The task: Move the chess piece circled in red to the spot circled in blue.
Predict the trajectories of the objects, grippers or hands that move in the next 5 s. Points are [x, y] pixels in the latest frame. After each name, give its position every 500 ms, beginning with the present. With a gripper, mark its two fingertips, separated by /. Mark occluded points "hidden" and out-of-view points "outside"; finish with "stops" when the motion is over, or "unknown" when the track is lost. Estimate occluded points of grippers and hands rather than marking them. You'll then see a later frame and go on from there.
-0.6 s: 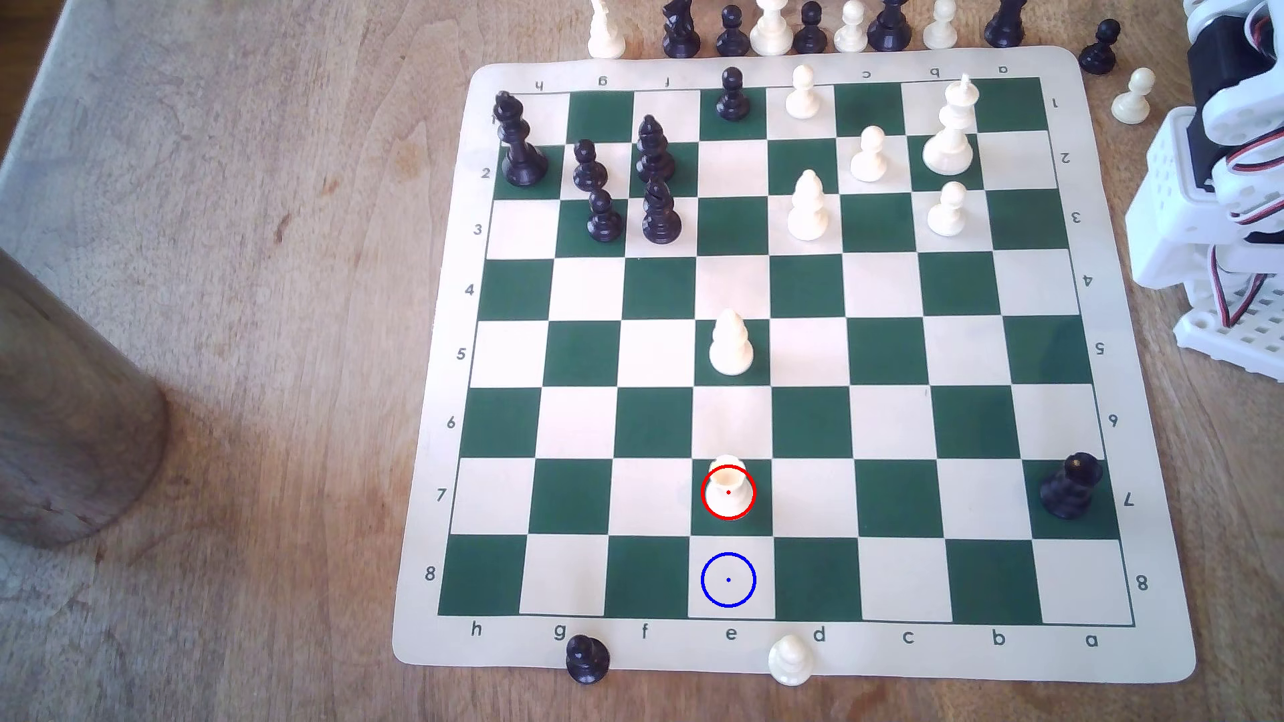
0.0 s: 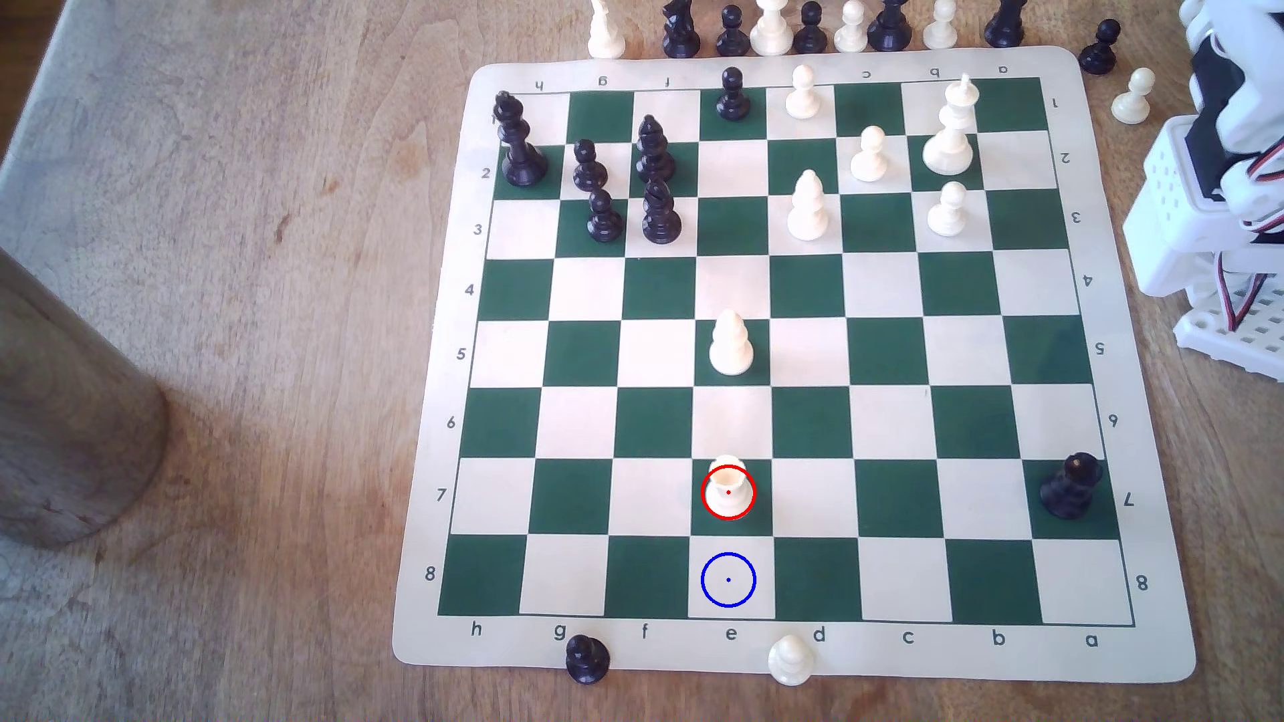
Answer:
white chess rook: [728, 485] [728, 485] [728, 485] [728, 485] [728, 485] [728, 485] [728, 484] [728, 483] [732, 489] [724, 539] [730, 564]
gripper: outside outside [853, 248]/[867, 277] [849, 357]/[877, 406] [765, 392]/[785, 441] [769, 454]/[790, 502] [722, 459]/[738, 507] [705, 463]/[719, 505] [714, 476]/[719, 493] [706, 524]/[713, 541] [714, 552]/[721, 569]

